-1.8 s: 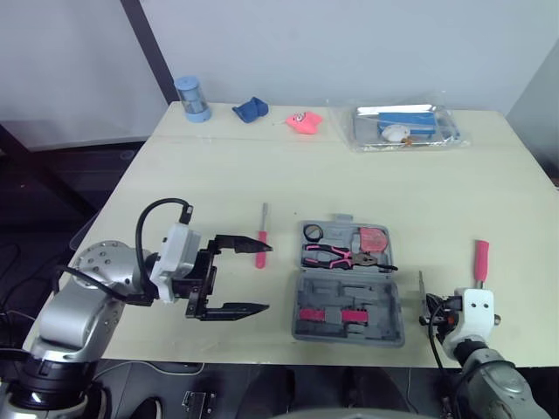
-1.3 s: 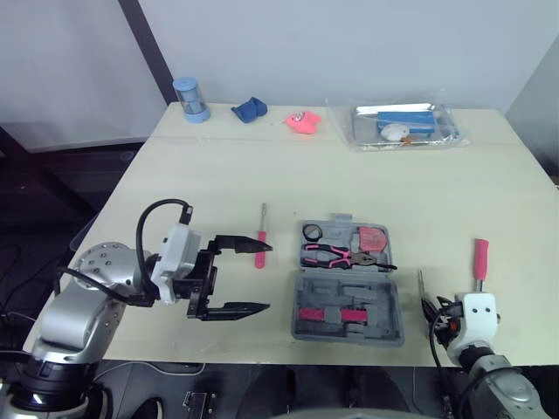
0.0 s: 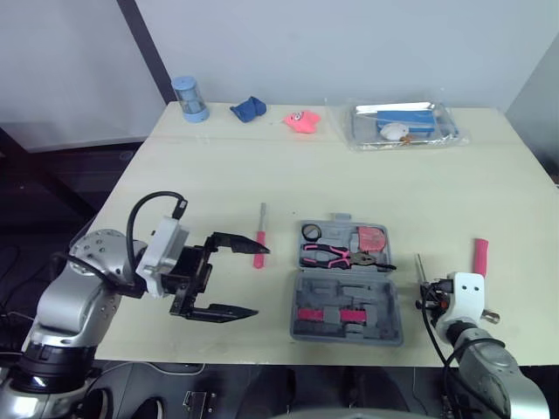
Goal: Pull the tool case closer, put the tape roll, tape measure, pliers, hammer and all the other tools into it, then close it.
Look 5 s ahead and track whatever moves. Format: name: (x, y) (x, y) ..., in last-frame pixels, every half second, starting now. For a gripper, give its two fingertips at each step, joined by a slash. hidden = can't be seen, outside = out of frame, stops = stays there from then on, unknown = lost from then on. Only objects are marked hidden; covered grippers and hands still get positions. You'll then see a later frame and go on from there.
clear voltage tester screwdriver: (425, 285) (425, 289) (425, 292) (423, 292) (423, 292) (423, 292) (423, 292) (423, 292) (423, 295) (435, 288) (440, 285)
left gripper: (270, 251)/(259, 312) (272, 253)/(260, 313) (273, 253)/(261, 313) (273, 251)/(263, 311) (273, 251)/(264, 310) (271, 254)/(265, 313) (267, 260)/(262, 320) (265, 263)/(261, 323) (265, 262)/(261, 321) (269, 258)/(264, 318) (273, 255)/(267, 315)
right gripper: (421, 285)/(428, 285) (421, 288)/(428, 287) (421, 291)/(427, 290) (422, 285)/(434, 274) (435, 291)/(441, 258) (445, 300)/(420, 265) (444, 302)/(408, 278) (446, 303)/(408, 287) (435, 296)/(416, 289) (436, 286)/(430, 283) (439, 286)/(436, 281)

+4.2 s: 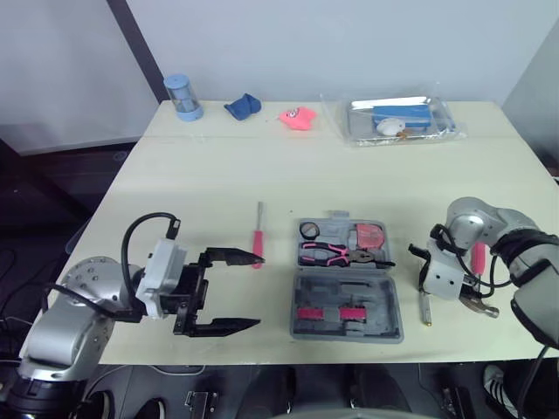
clear voltage tester screwdriver: (424, 296) (442, 283) (438, 287) (435, 292) (432, 290) (429, 288) (427, 286) (427, 286) (425, 281) (411, 267) (357, 275)
left gripper: (266, 261)/(261, 320) (272, 257)/(266, 317) (275, 254)/(268, 314) (278, 252)/(270, 312) (278, 251)/(271, 310) (279, 250)/(271, 309) (279, 249)/(272, 308) (280, 249)/(272, 308) (279, 249)/(270, 308) (271, 249)/(263, 306) (263, 251)/(254, 305)
right gripper: (426, 291)/(420, 290) (442, 284)/(437, 278) (436, 288)/(435, 283) (431, 292)/(434, 287) (422, 289)/(432, 283) (414, 287)/(429, 280) (408, 285)/(428, 278) (414, 288)/(429, 282) (419, 283)/(425, 279) (406, 271)/(411, 264) (357, 279)/(359, 272)

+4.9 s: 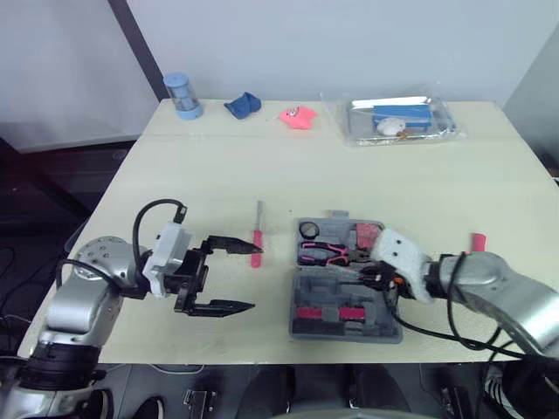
clear voltage tester screwdriver: (359, 274) (349, 278) (338, 281) (333, 279) stops
left gripper: (264, 251)/(255, 306) (259, 251)/(251, 305) (253, 251)/(247, 304) (252, 253)/(246, 305) (252, 254)/(246, 306) (253, 254)/(247, 306) (253, 254)/(247, 306) (253, 254)/(248, 306) (245, 253)/(246, 300) (201, 255)/(215, 287) (161, 261)/(188, 280)
right gripper: (359, 278)/(361, 271) (349, 282)/(350, 275) (338, 285)/(339, 278) (334, 283)/(335, 276) (330, 281)/(331, 273) (329, 278)/(330, 271) (328, 276)/(329, 270) (326, 277)/(328, 273) (348, 277)/(351, 272) (455, 281)/(467, 269) (540, 284)/(557, 266)

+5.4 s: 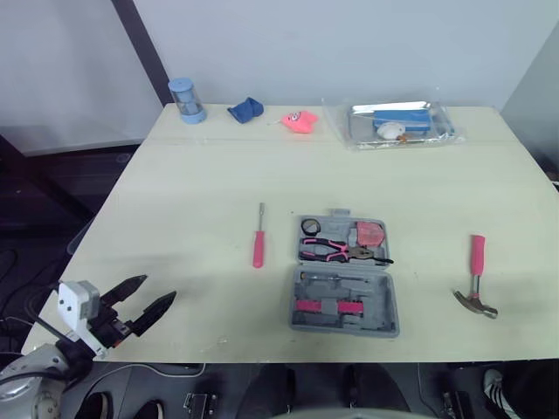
left gripper: (147, 276)/(176, 292) (167, 263)/(198, 277) (188, 251)/(219, 262) (208, 238)/(240, 247) (230, 251)/(246, 284) (245, 258)/(246, 307) (246, 255)/(243, 305) (249, 252)/(244, 302) (254, 250)/(248, 302) (258, 249)/(252, 302) (260, 249)/(253, 303)
right gripper: outside outside outside (418, 278)/(440, 242) (435, 282)/(460, 252) (453, 284)/(485, 264) (466, 291)/(504, 278) (469, 294)/(499, 284) (468, 291)/(484, 284) (468, 290)/(472, 284) (466, 292)/(470, 286)

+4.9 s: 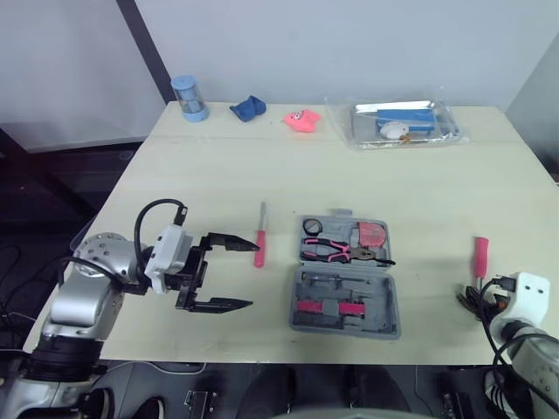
pink-handled hammer: (479, 277) (476, 274) (473, 271) (397, 264) (365, 280) (349, 294) (341, 293) stops
left gripper: (260, 249)/(253, 303) (260, 247)/(253, 302) (260, 246)/(253, 300) (254, 244)/(249, 295) (250, 248)/(245, 298) (247, 252)/(242, 301) (248, 253)/(242, 301) (249, 253)/(244, 302) (251, 253)/(246, 302) (253, 254)/(248, 303) (254, 255)/(251, 305)
right gripper: (466, 292)/(469, 286) (470, 291)/(475, 285) (475, 290)/(480, 284) (412, 272)/(415, 264) (384, 282)/(385, 275) (365, 297)/(367, 290) (359, 295)/(360, 288) (353, 292)/(354, 285) (340, 282)/(342, 276) (332, 277)/(334, 273) (334, 280)/(335, 276)

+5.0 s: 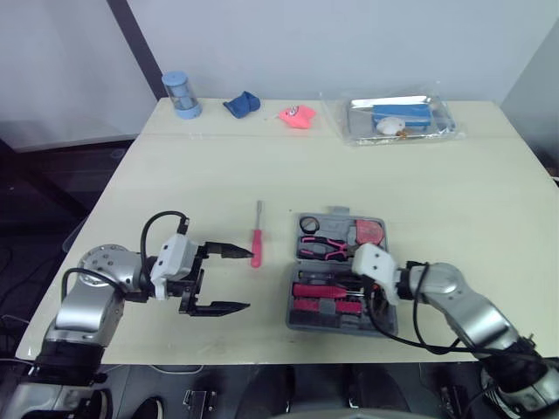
pink-handled screwdriver: (260, 237) (260, 237) (260, 237) (260, 237) (260, 237) (260, 237) (261, 237) (267, 238) (285, 253) (303, 268) (314, 277)
left gripper: (254, 255)/(251, 305) (239, 251)/(246, 287) (224, 247)/(242, 270) (209, 243)/(238, 253) (230, 234)/(262, 237) (245, 233)/(279, 231) (249, 234)/(279, 233) (262, 236)/(269, 237) (279, 248)/(283, 255) (297, 261)/(298, 274) (307, 269)/(307, 285)
right gripper: (334, 280)/(335, 276) (376, 276)/(387, 265) (418, 272)/(438, 255) (459, 268)/(489, 244) (420, 271)/(437, 233) (411, 288)/(422, 243) (412, 296)/(422, 250) (414, 304)/(422, 256) (421, 307)/(429, 259) (427, 310)/(436, 262) (431, 312)/(440, 264)

